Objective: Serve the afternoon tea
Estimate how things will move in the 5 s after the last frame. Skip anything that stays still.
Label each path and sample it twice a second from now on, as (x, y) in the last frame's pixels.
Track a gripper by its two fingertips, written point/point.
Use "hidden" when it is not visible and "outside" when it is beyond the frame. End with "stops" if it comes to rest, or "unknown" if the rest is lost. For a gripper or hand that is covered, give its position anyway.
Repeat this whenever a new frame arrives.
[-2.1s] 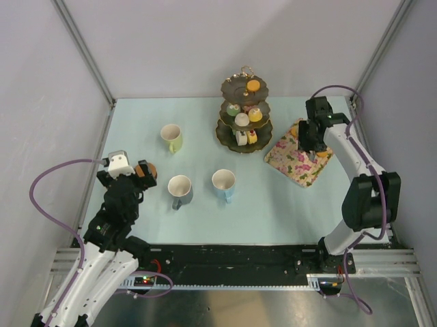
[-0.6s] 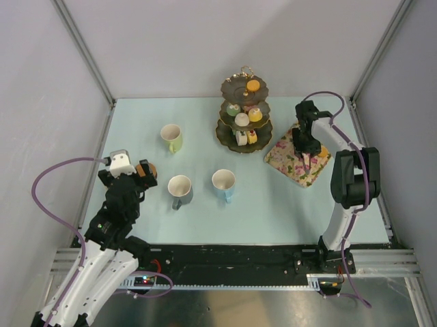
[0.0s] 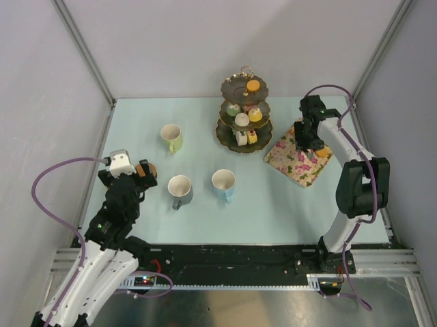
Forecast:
orange macaron: hidden hidden hidden hidden (299, 95) (267, 85) (239, 82) (230, 81) (233, 80) (235, 81) (235, 86)
metal tongs: (305, 141) (302, 142) (303, 142) (308, 137) (306, 119) (281, 109) (256, 105) (247, 103) (248, 101) (248, 102) (245, 104)
robot's right gripper: (301, 151)/(313, 151) (300, 150)/(311, 149) (301, 151)/(310, 149) (306, 148)/(315, 147) (309, 128)/(318, 126) (283, 114)/(293, 110) (251, 111)/(260, 105) (247, 109)/(256, 104) (249, 107)/(259, 101) (247, 109)/(258, 104) (243, 111)/(255, 105)

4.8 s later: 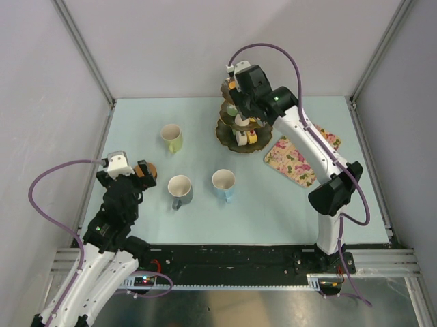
orange macaron: hidden hidden hidden (320, 136) hidden hidden hidden hidden hidden hidden (287, 90)
metal tongs: (246, 104) (256, 107) (303, 119) (326, 137) (326, 142) (323, 143) (322, 144) (321, 145) (319, 147) (318, 137) (304, 117)
robot's right gripper: (245, 110)/(257, 104) (245, 112)/(255, 105) (290, 124)/(302, 122) (323, 146)/(333, 149) (318, 150)/(329, 155) (315, 150)/(327, 154) (314, 148)/(325, 151) (314, 154)/(325, 155) (314, 154)/(324, 155) (313, 149)/(322, 149) (307, 124)/(317, 123)

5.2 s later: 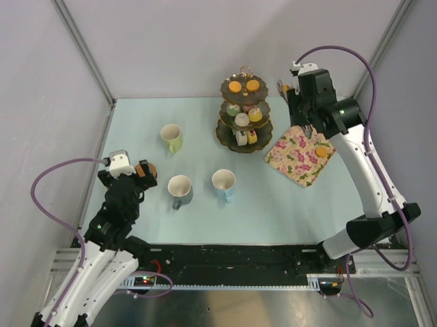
orange macaron: (287, 90) (263, 89) (246, 91) (240, 94) stops
metal tongs: (296, 110) (275, 108) (260, 109) (259, 109) (263, 106) (307, 122) (326, 147) (327, 153) (326, 154) stops
robot's right gripper: (295, 116)/(305, 114) (273, 114)/(282, 110) (259, 117)/(268, 113) (254, 119)/(265, 114) (257, 115)/(270, 110) (303, 130)/(317, 128) (320, 165)/(333, 168) (321, 161)/(332, 165) (319, 162)/(330, 165) stops

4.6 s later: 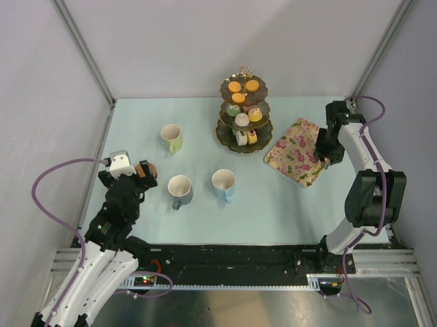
orange macaron: hidden hidden hidden (281, 85) (256, 85) (253, 92) (252, 97) stops
metal tongs: (326, 153) (323, 151) (314, 130) (291, 105) (270, 103) (267, 107) (284, 106) (318, 126) (314, 142) (301, 153) (301, 152)
robot's right gripper: (319, 161)/(330, 164) (319, 162)/(328, 163) (313, 142)/(322, 142) (289, 111)/(300, 109) (269, 111)/(279, 107) (265, 114)/(276, 110) (270, 114)/(284, 109) (318, 122)/(331, 124) (304, 146)/(315, 151) (301, 150)/(315, 157) (277, 151)/(295, 157)

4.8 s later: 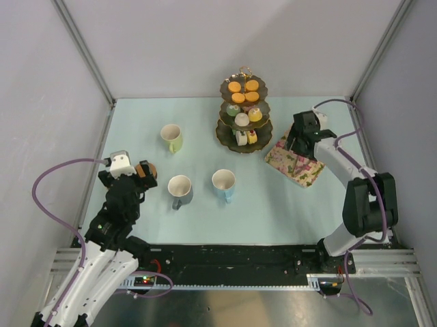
metal tongs: (300, 154) (303, 148) (306, 141) (307, 136) stops
floral tray: (302, 152) (305, 149) (307, 146) (309, 143) stops
light brown wooden coaster: (145, 172) (145, 172) (145, 172) (145, 172) (145, 172) (145, 172) (145, 172) (149, 173) (167, 173) (183, 174) (187, 174)
light brown wooden coaster: (145, 174) (145, 174) (145, 174) (145, 174) (145, 174) (145, 174) (145, 174) (149, 174) (167, 175) (183, 176) (187, 176)
dark brown wooden coaster: (145, 175) (145, 175) (145, 175) (145, 175) (145, 175) (145, 175) (145, 175) (149, 175) (167, 176) (182, 177) (186, 177)
dark brown wooden coaster: (145, 176) (145, 176) (145, 176) (145, 176) (145, 176) (145, 176) (145, 176) (149, 177) (167, 178) (181, 178) (184, 178)
robot's left gripper: (121, 173)/(148, 167) (121, 173)/(148, 167) (121, 173)/(147, 167) (123, 173)/(149, 167) (137, 154)/(161, 145) (123, 154)/(143, 142) (128, 169)/(147, 158) (135, 174)/(153, 163) (154, 174)/(171, 164) (176, 169)/(194, 160) (170, 178)/(189, 169)
robot's right gripper: (290, 149)/(308, 156) (261, 166)/(276, 172) (289, 166)/(300, 176) (307, 151)/(320, 163) (280, 155)/(298, 160) (271, 161)/(292, 162) (272, 161)/(292, 161) (274, 161)/(295, 161) stops

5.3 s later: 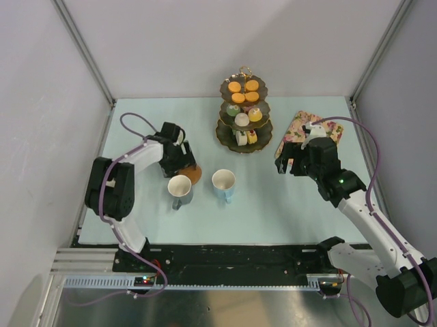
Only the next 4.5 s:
light brown wooden coaster: (190, 174) (215, 169) (218, 168) (220, 168) (224, 168) (232, 168) (234, 168) (234, 168) (235, 168) (242, 170)
light brown wooden coaster: (189, 175) (213, 170) (215, 169) stops
dark brown wooden coaster: (188, 176) (202, 172) stops
robot's left gripper: (177, 176)/(195, 168) (202, 163)/(218, 157) (197, 163)/(215, 157) (200, 163)/(216, 158) (210, 166)/(224, 163) (229, 169)/(243, 167) (209, 139)/(228, 137) (178, 140)/(197, 137) (174, 147)/(193, 143) (176, 150)/(195, 145)
robot's right gripper: (277, 161)/(297, 161) (277, 163)/(298, 163) (274, 165)/(295, 165) (268, 168)/(286, 167) (267, 168)/(286, 167) (267, 168)/(285, 168) (258, 171)/(269, 170) (236, 169)/(247, 166) (229, 165)/(244, 161) (248, 170)/(256, 169)

